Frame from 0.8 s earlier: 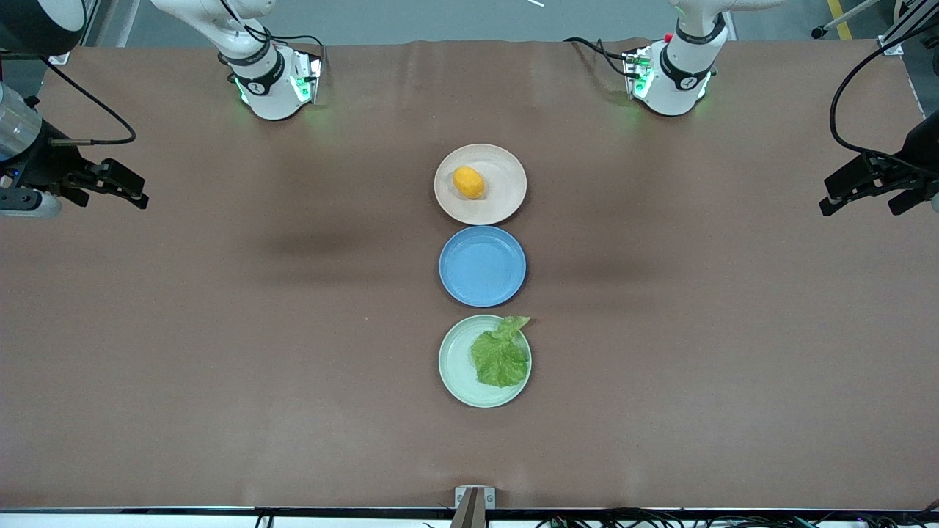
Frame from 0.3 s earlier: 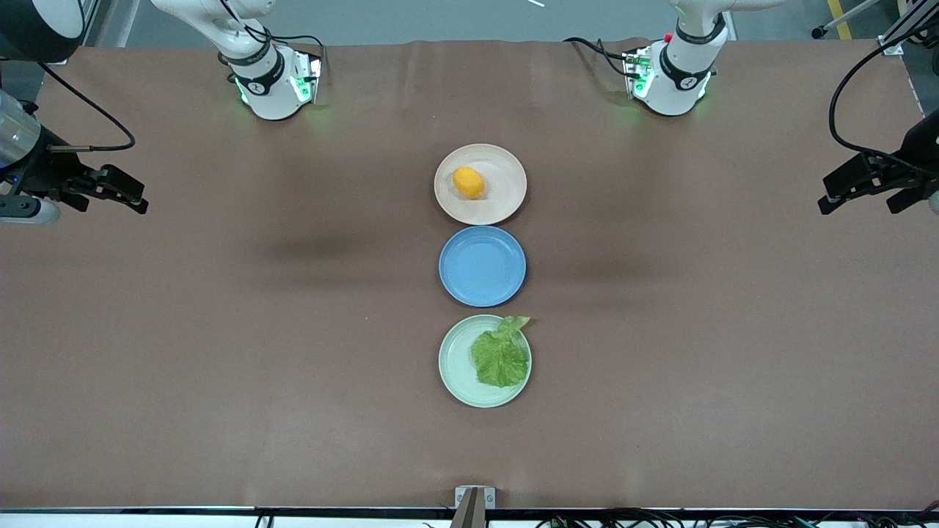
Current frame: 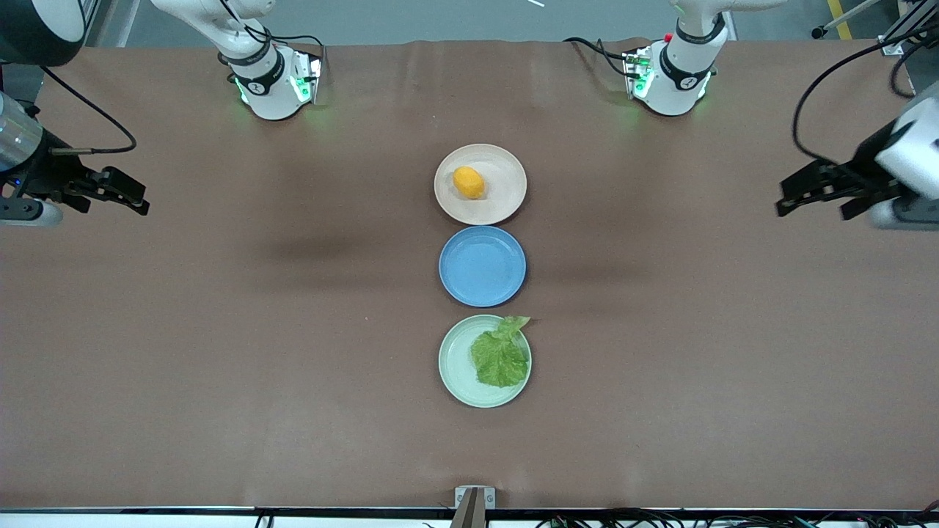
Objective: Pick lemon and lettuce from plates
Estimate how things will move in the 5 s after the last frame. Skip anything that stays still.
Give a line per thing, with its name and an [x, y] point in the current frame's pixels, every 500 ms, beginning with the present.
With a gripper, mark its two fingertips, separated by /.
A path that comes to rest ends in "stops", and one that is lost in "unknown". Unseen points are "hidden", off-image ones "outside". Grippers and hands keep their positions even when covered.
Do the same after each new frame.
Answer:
yellow lemon: [468, 182] [468, 182] [468, 182] [470, 184] [471, 186] [471, 186] [471, 186] [471, 186] [467, 189] [388, 230] [313, 269]
green lettuce leaf: [500, 353] [500, 353] [500, 353] [500, 353] [500, 353] [500, 353] [500, 354] [500, 357] [502, 359] [539, 346] [575, 333]
robot's left gripper: [776, 213]/[835, 216] [649, 257]/[699, 257] [549, 323]/[588, 308] [504, 350]/[536, 333] [501, 350]/[525, 337] [503, 347]/[520, 338] [507, 345]/[516, 341] [510, 345]/[512, 343] [511, 349]/[512, 349] [524, 356]/[525, 356] [591, 323]/[592, 323]
robot's right gripper: [91, 209]/[146, 211] [149, 226]/[199, 229] [305, 184]/[352, 194] [391, 176]/[434, 178] [436, 183]/[474, 175] [446, 185]/[481, 173] [449, 189]/[482, 175] [451, 190]/[482, 177] [457, 187]/[480, 178] [431, 214]/[458, 213] [290, 266]/[318, 270]

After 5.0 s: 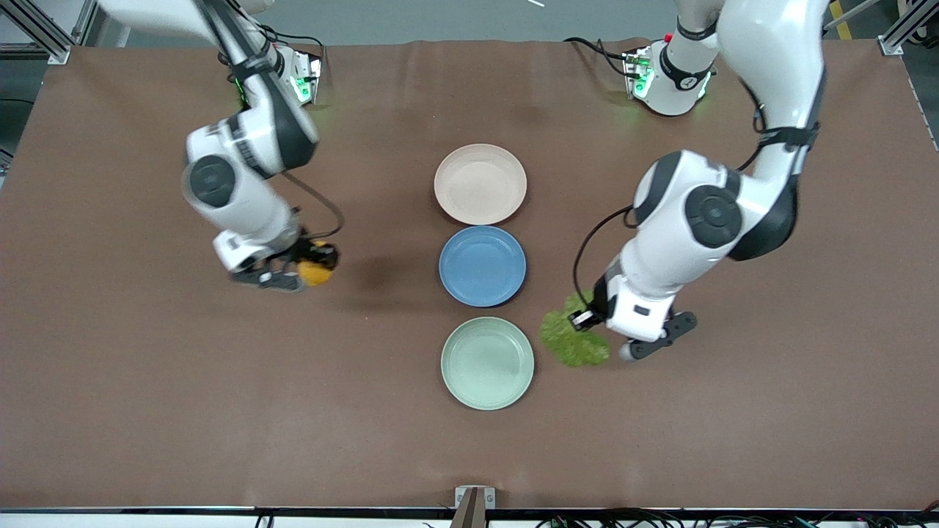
yellow lemon: [314, 268] [296, 276] [277, 283] [259, 290] [265, 288] stops
green lettuce leaf: [574, 334] [600, 317] [627, 300] [653, 283] stops
robot's left gripper: [585, 326]/[586, 326] [645, 289]/[646, 289] [659, 276]/[660, 276] [669, 275]/[674, 275] [677, 260]/[710, 259] [742, 220]/[791, 216] [788, 215]/[845, 211] [817, 209]/[876, 205] [811, 208]/[871, 205] stops
robot's right gripper: [300, 263]/[328, 266] [230, 278]/[257, 282] [226, 286]/[252, 288] [245, 287]/[270, 289] [245, 288]/[274, 290] [188, 282]/[229, 284] [94, 261]/[146, 266] [101, 263]/[153, 268] [106, 260]/[157, 264] [106, 230]/[160, 234] [97, 212]/[151, 215]

